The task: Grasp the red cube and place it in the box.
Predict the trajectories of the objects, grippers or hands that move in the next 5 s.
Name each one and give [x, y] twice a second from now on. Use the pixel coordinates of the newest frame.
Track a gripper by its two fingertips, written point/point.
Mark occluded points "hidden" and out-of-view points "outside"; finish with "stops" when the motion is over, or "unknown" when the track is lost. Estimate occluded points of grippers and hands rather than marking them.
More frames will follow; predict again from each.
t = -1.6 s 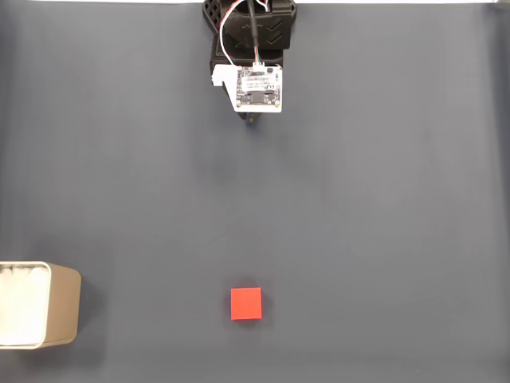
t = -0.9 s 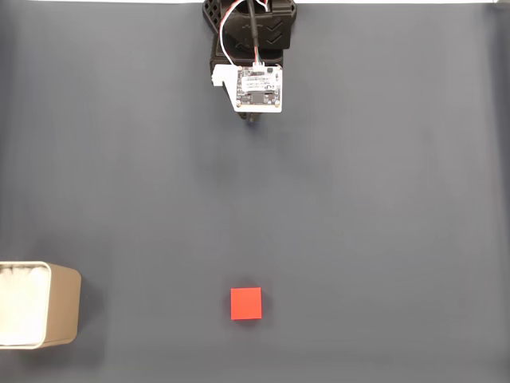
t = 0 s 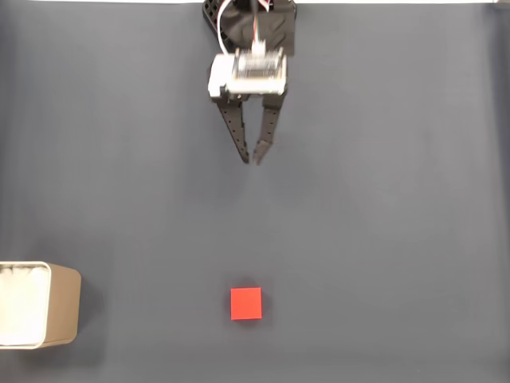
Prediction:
black robot gripper: [247, 163]/[257, 164] [256, 168]/[267, 169] [262, 177]/[274, 178] [258, 200]/[272, 203] [253, 223]/[270, 227] [245, 247]/[268, 251] [239, 263]/[280, 266] [234, 276]/[296, 278] [230, 286]/[308, 286] [228, 293]/[310, 292] [226, 296]/[308, 297]

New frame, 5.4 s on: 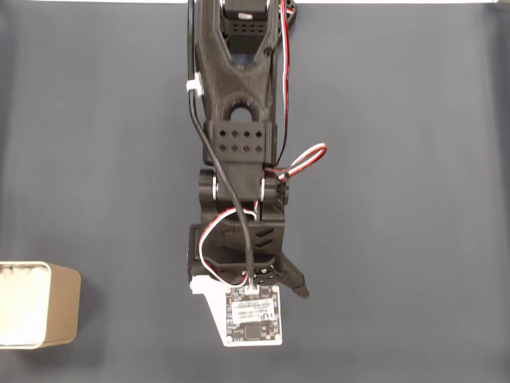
red cube: hidden [246, 303] [246, 303] [246, 303] [246, 303] [245, 303] [245, 303] [234, 304] [210, 308] [186, 313] [138, 309]
black robot gripper: [226, 297]/[306, 298] [226, 301]/[306, 302] [227, 303]/[305, 303] [229, 304]/[297, 305] [229, 304]/[276, 306] [229, 304]/[261, 307] [229, 304]/[261, 308] [218, 307]/[251, 311] [192, 311]/[230, 317] [166, 316]/[209, 323] [116, 311]/[164, 325]

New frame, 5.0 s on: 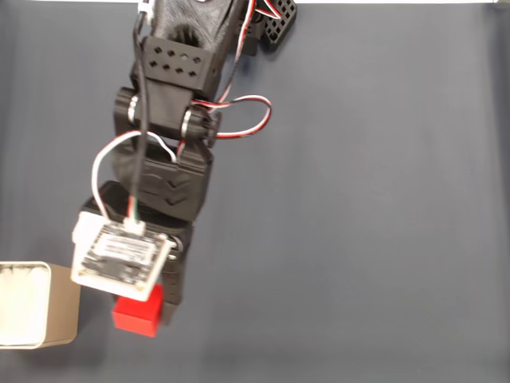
red cube: [138, 309] [83, 302] [53, 298] [35, 297] [18, 297] [0, 296] [0, 294] [0, 295] [20, 309] [32, 314] [30, 307]
black robot gripper: [116, 311]/[164, 325] [61, 302]/[109, 322] [31, 297]/[75, 321] [21, 296]/[54, 321] [10, 295]/[32, 321] [0, 294]/[11, 322] [0, 292]/[7, 320] [0, 293]/[7, 321] [0, 294]/[39, 330] [0, 294]/[65, 335] [0, 294]/[74, 336]

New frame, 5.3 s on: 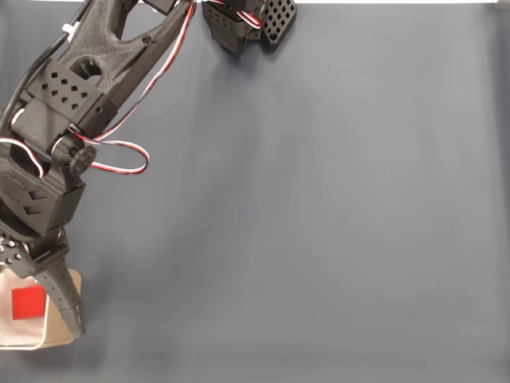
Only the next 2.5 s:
black robot gripper: [0, 294]/[80, 336] [0, 289]/[4, 316] [200, 279]/[215, 283] [230, 200]/[241, 202] [249, 144]/[256, 145] [249, 122]/[255, 123]

